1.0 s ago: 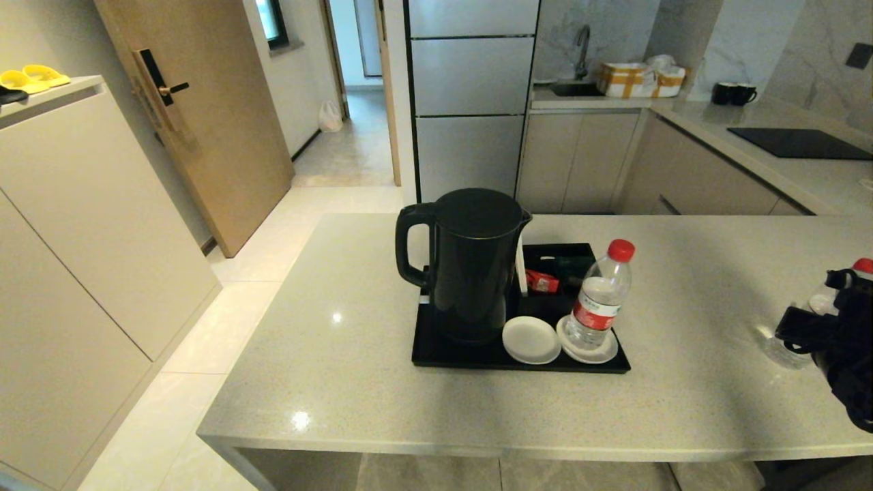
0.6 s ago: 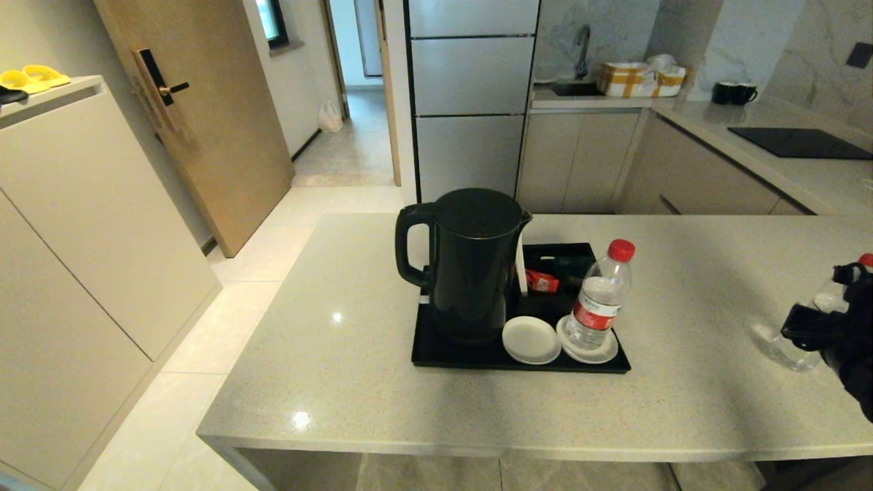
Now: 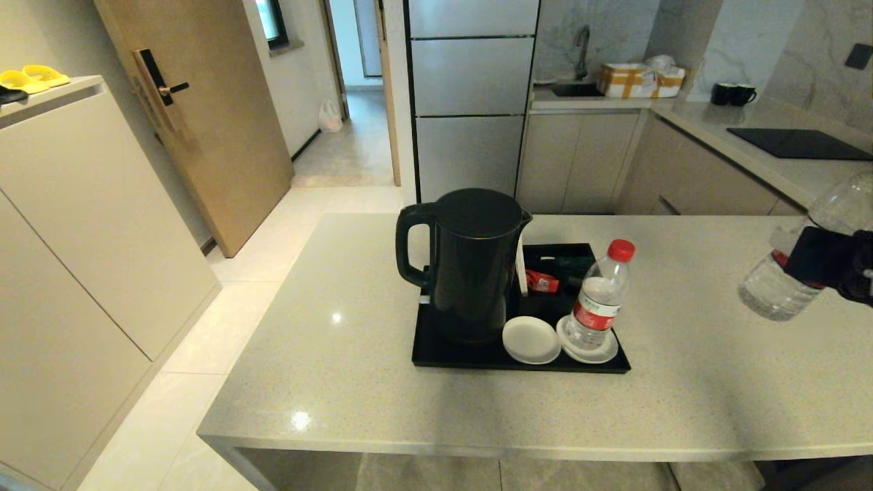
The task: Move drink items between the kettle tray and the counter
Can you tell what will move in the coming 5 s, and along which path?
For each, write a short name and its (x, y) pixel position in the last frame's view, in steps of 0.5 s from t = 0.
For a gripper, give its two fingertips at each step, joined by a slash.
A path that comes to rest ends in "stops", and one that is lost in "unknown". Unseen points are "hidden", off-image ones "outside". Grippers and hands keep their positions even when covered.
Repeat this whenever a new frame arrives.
clear water bottle with red cap and label: (817, 241) (762, 246) (706, 250) (649, 255) (557, 278) (537, 292) (540, 297) (540, 300) (541, 303) stops
robot's right gripper: (770, 233)/(814, 242) (774, 242)/(827, 247) (715, 247)/(762, 248) (594, 260)/(634, 259) (519, 270)/(551, 267) (511, 285)/(541, 283) (519, 288)/(548, 286) (517, 294)/(545, 292) (515, 296)/(550, 294) (515, 297)/(567, 293) (521, 308)/(581, 301)

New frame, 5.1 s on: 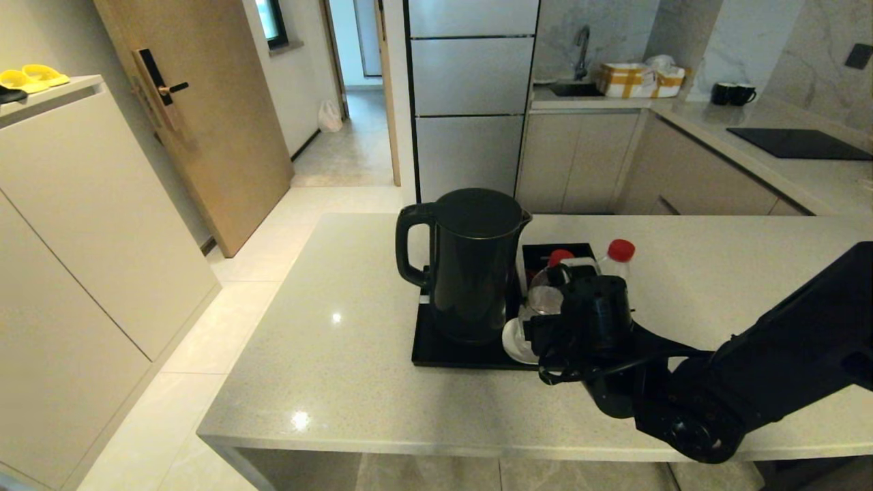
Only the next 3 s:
robot's right gripper: (521, 308)/(582, 301) (528, 316)/(595, 307) (595, 297)/(678, 288) outside outside outside outside

